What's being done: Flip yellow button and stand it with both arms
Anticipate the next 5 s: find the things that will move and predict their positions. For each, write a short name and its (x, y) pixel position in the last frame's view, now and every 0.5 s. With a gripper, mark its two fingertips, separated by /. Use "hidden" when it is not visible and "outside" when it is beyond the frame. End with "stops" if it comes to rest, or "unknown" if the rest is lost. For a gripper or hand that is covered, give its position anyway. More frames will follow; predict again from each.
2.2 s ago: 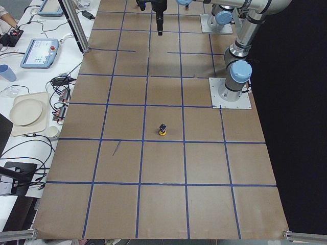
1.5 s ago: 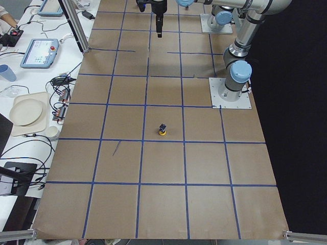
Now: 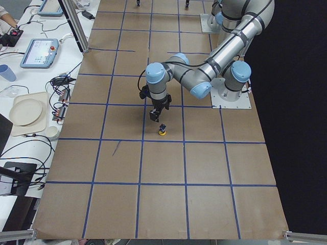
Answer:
yellow push button with black body: (162, 130) (162, 130) (162, 130) (162, 130) (162, 130) (160, 106) (157, 78) (155, 60) hidden hidden hidden
robot's left gripper: (159, 122)/(168, 110) (158, 131)/(168, 121) (160, 133)/(169, 122) (160, 135)/(168, 125) (162, 135)/(168, 127) (161, 127)/(165, 122) (154, 91)/(158, 86) (158, 46)/(162, 40) (157, 10)/(160, 3) outside outside

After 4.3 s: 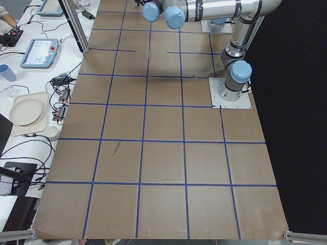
robot's left gripper: outside outside outside outside outside outside outside outside outside outside (155, 1)/outside

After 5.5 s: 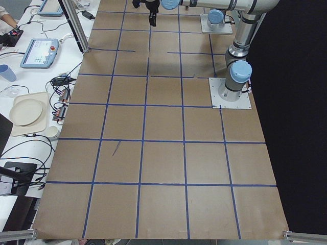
robot's left gripper: (154, 28)/(156, 15) (154, 39)/(157, 31) (155, 42)/(157, 34) (156, 43)/(158, 35) (159, 46)/(159, 37) (156, 44)/(157, 35) (153, 42)/(154, 32) (155, 41)/(156, 30) stops
robot's right gripper: outside outside outside outside outside (162, 1)/(159, 1) (163, 2)/(159, 3) (163, 4)/(160, 4) (163, 5)/(160, 5) (165, 4)/(157, 5) (165, 1)/(156, 2)

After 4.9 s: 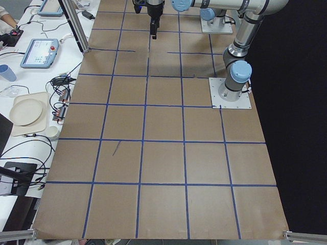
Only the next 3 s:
robot's right gripper: (165, 2)/(157, 3) outside outside outside outside stops

